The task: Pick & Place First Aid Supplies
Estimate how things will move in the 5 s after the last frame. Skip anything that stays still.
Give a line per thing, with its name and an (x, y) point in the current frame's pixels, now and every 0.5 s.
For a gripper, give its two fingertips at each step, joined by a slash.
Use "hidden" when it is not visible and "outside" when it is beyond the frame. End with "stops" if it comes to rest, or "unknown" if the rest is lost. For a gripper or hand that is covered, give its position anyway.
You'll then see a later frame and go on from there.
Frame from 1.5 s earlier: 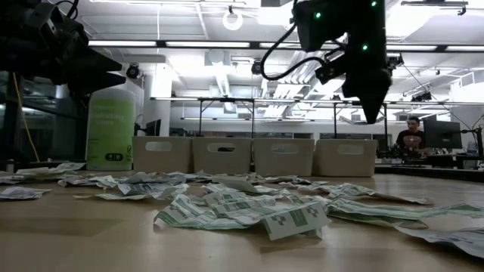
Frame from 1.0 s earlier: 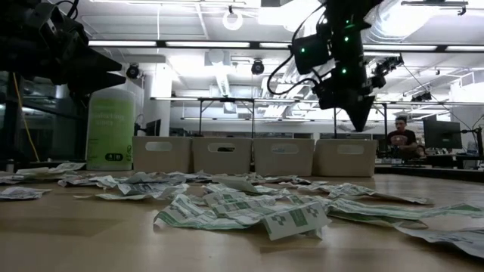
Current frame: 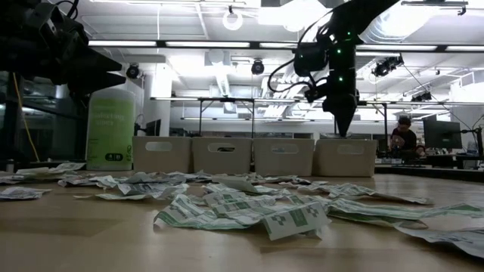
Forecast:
small white packet: (304, 182) (304, 182) (304, 182) (304, 182) (304, 182) (304, 182) (304, 182) (304, 182) (304, 182) (309, 181) (307, 163)
robot's right gripper: (345, 137)/(345, 136) (350, 134)/(354, 132) (320, 103)/(325, 105) (300, 115)/(306, 117) (318, 162)/(321, 161) (320, 161)/(312, 155) (328, 173)/(315, 170) (331, 181)/(317, 177) (327, 187)/(313, 184) (323, 188)/(320, 187) (314, 167)/(314, 167)

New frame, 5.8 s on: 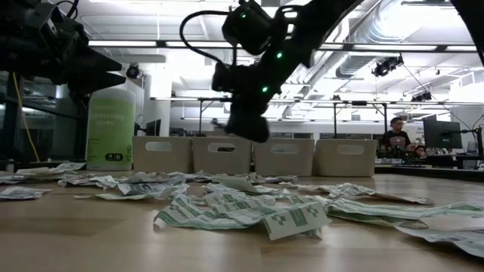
small white packet: (219, 124) (182, 110) (170, 107) (174, 115) hidden hidden hidden hidden hidden hidden hidden
robot's right gripper: (225, 132)/(225, 132) (176, 116)/(176, 116) (175, 113)/(175, 113) (176, 121)/(176, 121) (176, 122)/(179, 124) (178, 126)/(183, 127) (207, 127)/(210, 127) (249, 160)/(248, 158) (261, 175)/(259, 170) (257, 176)/(254, 171) (255, 177)/(254, 176)

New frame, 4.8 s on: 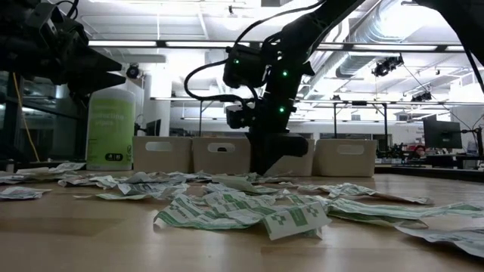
white bandage packet: (257, 178) (254, 177) (243, 153) (247, 129) (273, 125) (281, 141) hidden hidden hidden hidden hidden
robot's right gripper: (256, 178)/(253, 174) (255, 176)/(255, 176) (243, 145)/(243, 145) (249, 121)/(249, 121) (277, 122)/(277, 122) (283, 138)/(283, 138) (282, 141)/(281, 138) (274, 137)/(278, 134) (273, 126)/(275, 121) (261, 110)/(261, 111) (287, 151)/(287, 151)

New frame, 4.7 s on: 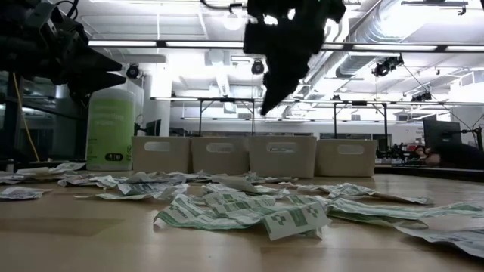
robot's right gripper: (264, 112)/(263, 117) (290, 154)/(290, 152) (288, 153)/(288, 151) (265, 144)/(259, 140) (255, 141)/(249, 135) (280, 163)/(271, 159) (289, 174)/(278, 170) (291, 186)/(280, 182) (296, 193)/(292, 192) (290, 178)/(290, 178) (287, 152)/(287, 152)

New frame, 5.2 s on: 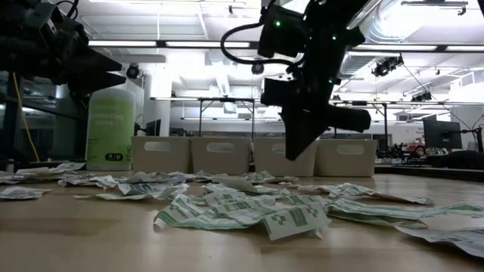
wrapped tan bandage strip: (275, 178) (275, 178) (277, 177) (282, 175) (287, 174) (291, 158) (284, 115) (314, 116) (341, 134) (345, 148) hidden
robot's right gripper: (289, 159)/(288, 158) (292, 181)/(279, 173) (297, 186)/(289, 183) (295, 186)/(295, 185) (297, 171)/(297, 171) (296, 145)/(296, 145) (285, 97)/(285, 97) (319, 103)/(319, 103) (341, 127)/(341, 127) (347, 138)/(346, 138) (344, 140)/(339, 132)

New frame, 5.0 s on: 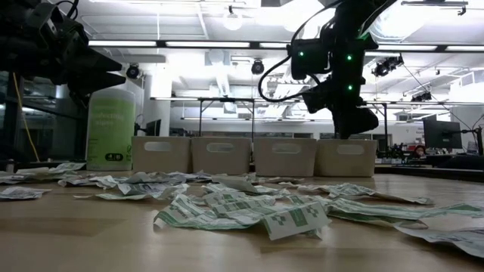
white bandage packet: (286, 180) (286, 180) (286, 180) (286, 180) (286, 180) (286, 180) (285, 179) (284, 177) (277, 162) (269, 140) (275, 131)
robot's right gripper: (344, 140)/(339, 132) (327, 128)/(323, 119) (297, 120)/(292, 120) (298, 145)/(290, 141) (287, 173)/(280, 166) (287, 185)/(281, 177) (288, 185)/(286, 182) (292, 180)/(292, 180) (279, 156)/(279, 156) (274, 136)/(274, 136) (279, 126)/(279, 126)

